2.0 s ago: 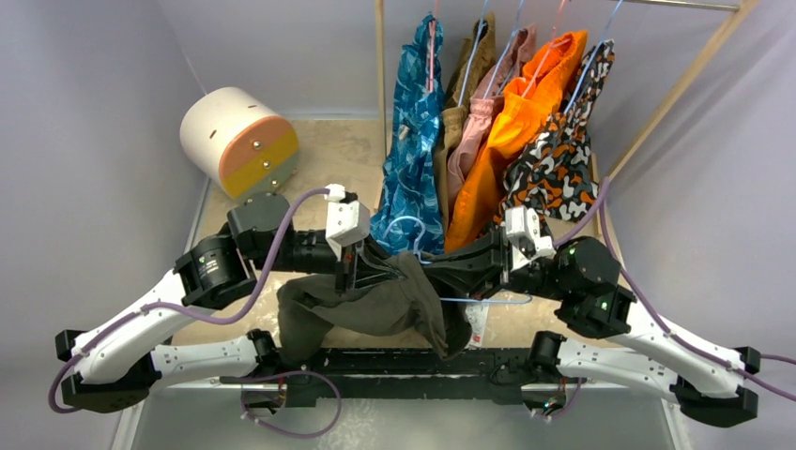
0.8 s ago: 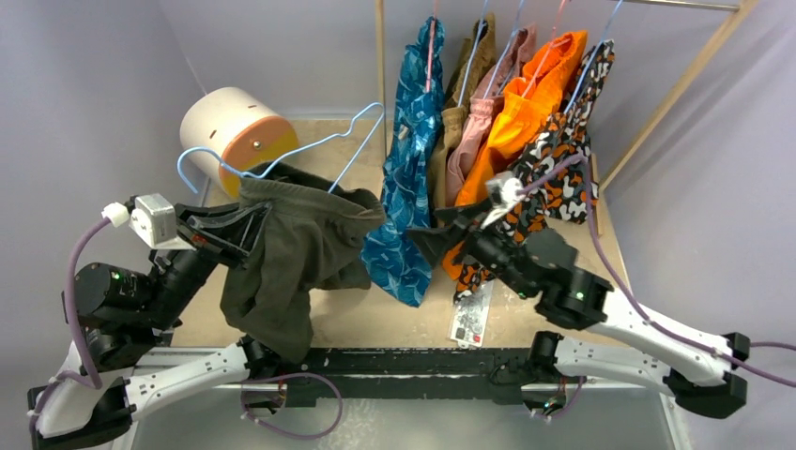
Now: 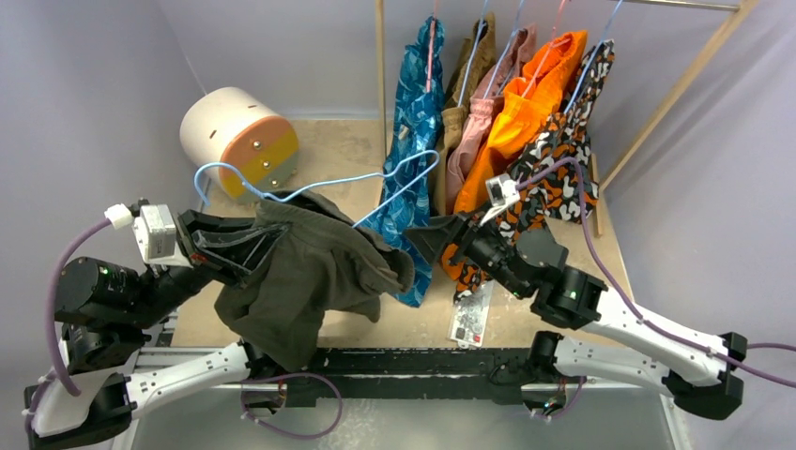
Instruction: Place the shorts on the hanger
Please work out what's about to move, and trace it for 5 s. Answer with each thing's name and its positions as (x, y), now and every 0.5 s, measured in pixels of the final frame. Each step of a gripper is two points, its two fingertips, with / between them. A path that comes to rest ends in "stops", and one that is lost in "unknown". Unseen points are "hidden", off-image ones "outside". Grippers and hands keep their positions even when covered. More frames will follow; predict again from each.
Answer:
olive green shorts: (311, 271) (323, 269) (335, 268) (347, 266) (360, 270) (358, 273) (359, 271) (373, 270) (383, 269) (363, 271) (357, 270)
light blue wire hanger: (316, 219) (325, 223) (333, 227) (342, 231) (366, 249) (364, 254) (370, 249) (380, 250) (384, 252) (369, 250) (362, 243)
robot's left gripper: (287, 217)/(288, 219) (295, 217)/(296, 219) (298, 219)/(300, 221) (306, 235)/(307, 238) (336, 248)/(337, 250) (333, 259)/(334, 261) (333, 237)/(334, 239) (339, 257)/(340, 259) (345, 251)/(346, 253) (330, 240)/(331, 242) (318, 238)/(320, 239)
robot's right gripper: (405, 229)/(428, 219) (393, 257)/(410, 245) (412, 231)/(412, 231) (461, 187)/(462, 187) (470, 201)/(471, 200) (482, 203)/(482, 203) (473, 204)/(474, 204) (485, 204)/(485, 204) (474, 201)/(474, 201) (448, 211)/(448, 211) (446, 201)/(446, 201)

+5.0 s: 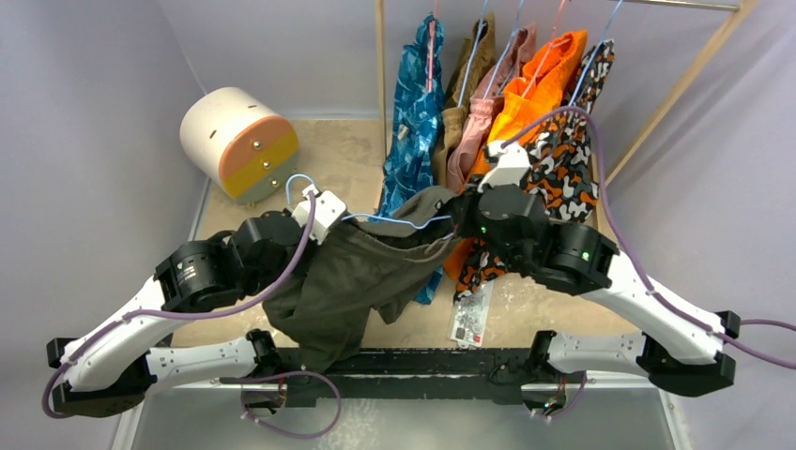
olive green shorts: (357, 270) (356, 267) (357, 262) (367, 249) (377, 236) (388, 222) (395, 204) (385, 191) (372, 251) stops
light blue wire hanger: (362, 242) (357, 234) (355, 226) (365, 218) (374, 212) (380, 206) (375, 198) (358, 189) (362, 232) (366, 237) (360, 232)
robot's left gripper: (315, 237)/(317, 239) (301, 226)/(302, 227) (312, 218)/(314, 219) (346, 226)/(347, 228) (356, 229)/(358, 230) (367, 217)/(369, 218) (359, 217)/(361, 219) (349, 206)/(351, 207) (347, 240)/(349, 241) (355, 243)/(356, 244) (341, 238)/(342, 240)
robot's right gripper: (450, 200)/(450, 200) (460, 209)/(460, 209) (436, 211)/(436, 211) (389, 209)/(389, 209) (386, 192)/(386, 192) (376, 187)/(376, 187) (349, 192)/(349, 192) (321, 191)/(321, 191) (356, 241)/(356, 241) (355, 263)/(366, 239) (371, 241)/(395, 207)

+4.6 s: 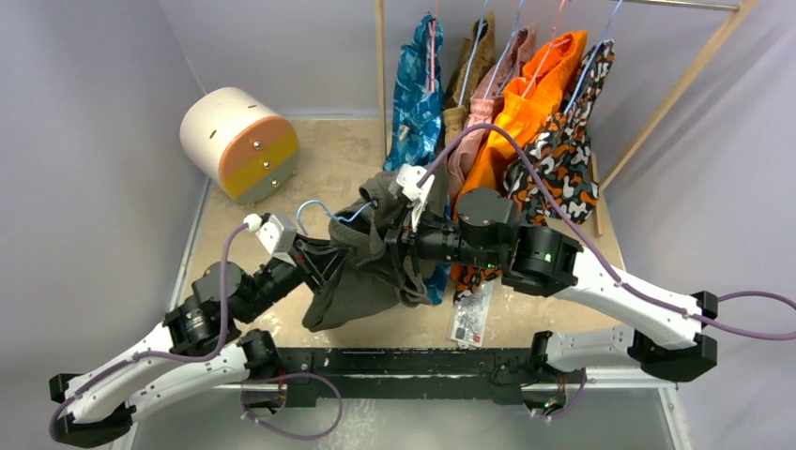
olive green shorts: (373, 256) (371, 250) (369, 250) (370, 250) (374, 249) (373, 260) (373, 267) (381, 284) (387, 299) (381, 305) (380, 294)
light blue wire hanger: (364, 234) (358, 231) (356, 231) (361, 235) (368, 238) (369, 243) (370, 250) (376, 269) (381, 285) (382, 282) (383, 264)
robot's left gripper: (352, 242)/(353, 243) (341, 238)/(342, 240) (341, 238)/(342, 240) (344, 246)/(346, 248) (350, 251)/(351, 253) (355, 247)/(357, 249) (355, 254)/(356, 256) (364, 269)/(365, 271) (370, 283)/(371, 285) (368, 285)/(369, 287) (332, 255)/(338, 263)
robot's right gripper: (358, 264)/(372, 235) (379, 231)/(406, 200) (376, 223)/(397, 204) (412, 178)/(412, 178) (415, 162)/(416, 162) (368, 212)/(368, 212) (376, 234)/(390, 210) (367, 246)/(375, 215) (352, 263)/(353, 235) (348, 249)/(349, 249) (366, 218)/(366, 218)

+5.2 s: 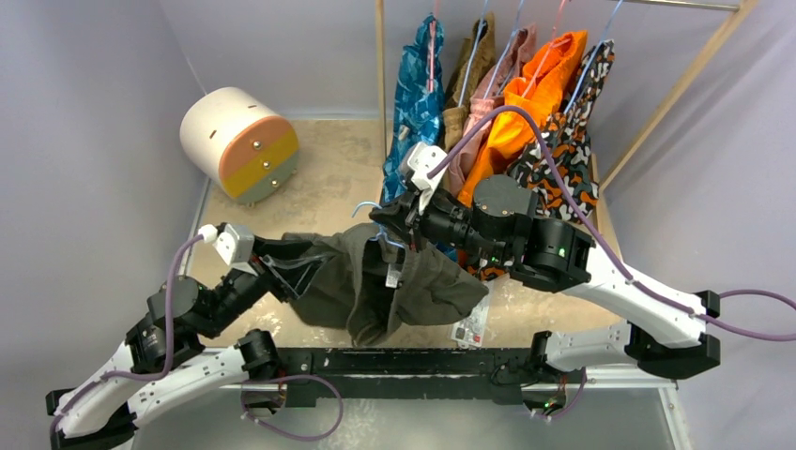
olive green shorts: (384, 283) (389, 281) (399, 283) (400, 286) (403, 287) (405, 288) (406, 288) (406, 288) (400, 284) (383, 276) (368, 270)
light blue wire hanger: (386, 254) (397, 254) (407, 257) (409, 260) (410, 261) (412, 263) (413, 264) (413, 263) (411, 262) (402, 258) (390, 257)
robot's left gripper: (312, 241)/(326, 254) (276, 227)/(297, 234) (293, 233)/(313, 239) (296, 232)/(316, 238) (284, 229)/(308, 235) (296, 229)/(321, 236) (311, 239)/(332, 247) (321, 244)/(337, 248) (323, 238)/(324, 238) (290, 227)/(291, 227) (270, 213)/(271, 213)
robot's right gripper: (372, 210)/(372, 210) (391, 210)/(392, 210) (403, 213)/(403, 213) (406, 216)/(406, 215) (405, 218)/(405, 218) (408, 219)/(408, 219) (410, 222)/(410, 221) (409, 222)/(410, 222) (411, 224)/(411, 224) (412, 224)/(412, 224) (404, 227)/(404, 226)

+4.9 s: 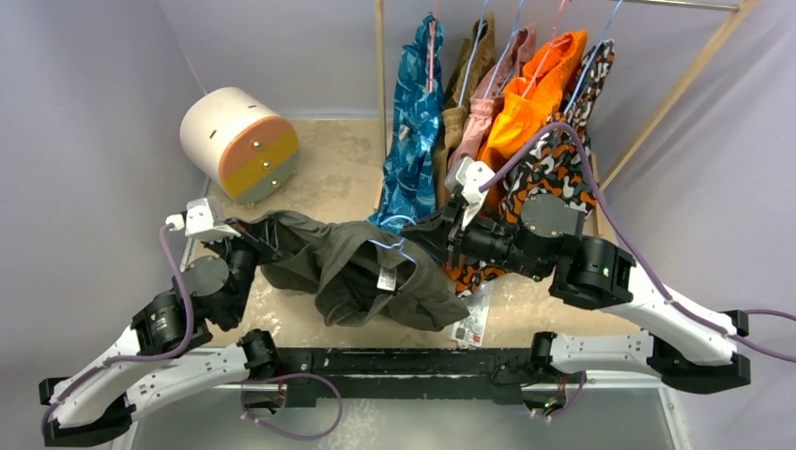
olive green shorts: (364, 269) (392, 277) (394, 281) (399, 281) (400, 279) (397, 273) (397, 270) (397, 270) (398, 270) (404, 280) (424, 299)
light blue wire hanger: (388, 257) (404, 257) (399, 256) (402, 254) (404, 252) (403, 250) (406, 252) (407, 251) (411, 250) (420, 262) (434, 276)
robot's left gripper: (271, 214)/(272, 213) (259, 214)/(289, 210) (331, 224)/(359, 238) (348, 234)/(373, 251) (348, 247)/(364, 257) (352, 222)/(354, 222) (365, 208)/(366, 208) (352, 200)/(372, 206) (311, 197)/(336, 206) (294, 207)/(325, 218) (339, 220)/(354, 233)
robot's right gripper: (403, 227)/(403, 227) (412, 221)/(412, 221) (397, 221)/(398, 221) (401, 217)/(402, 217) (405, 216)/(406, 216) (404, 219)/(404, 219) (410, 217)/(410, 217) (422, 214)/(422, 214) (427, 213)/(427, 213) (436, 226)/(436, 226) (443, 242)/(443, 241)

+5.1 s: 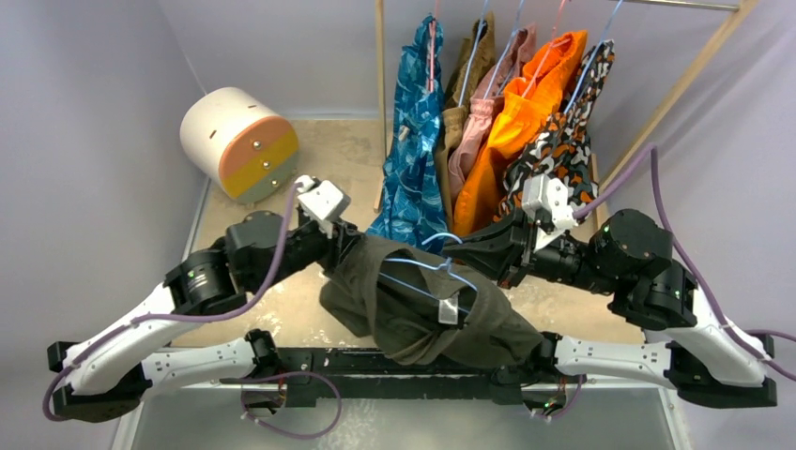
olive green shorts: (430, 305) (443, 309) (442, 314) (440, 317) (435, 317) (425, 314) (413, 311) (396, 301) (369, 285) (334, 255) (332, 255)
light blue wire hanger: (438, 280) (449, 283) (441, 287) (433, 289) (427, 289) (420, 286) (412, 284) (392, 274) (360, 259) (302, 227) (302, 223)
robot's left gripper: (356, 227)/(361, 232) (314, 214)/(336, 230) (351, 251)/(361, 281) (365, 258)/(370, 286) (356, 227)/(367, 266) (401, 243)/(406, 280) (421, 242)/(425, 272) (431, 263)/(431, 264) (383, 230)/(384, 231) (309, 188)/(310, 188) (310, 183)/(311, 184)
robot's right gripper: (444, 244)/(444, 244) (446, 242)/(447, 242) (433, 248)/(433, 248) (424, 253)/(424, 252) (419, 250)/(419, 250) (407, 246)/(407, 246) (404, 243)/(404, 243) (402, 239)/(402, 239) (408, 240)/(423, 203) (413, 213)/(436, 190) (346, 229)/(371, 210)

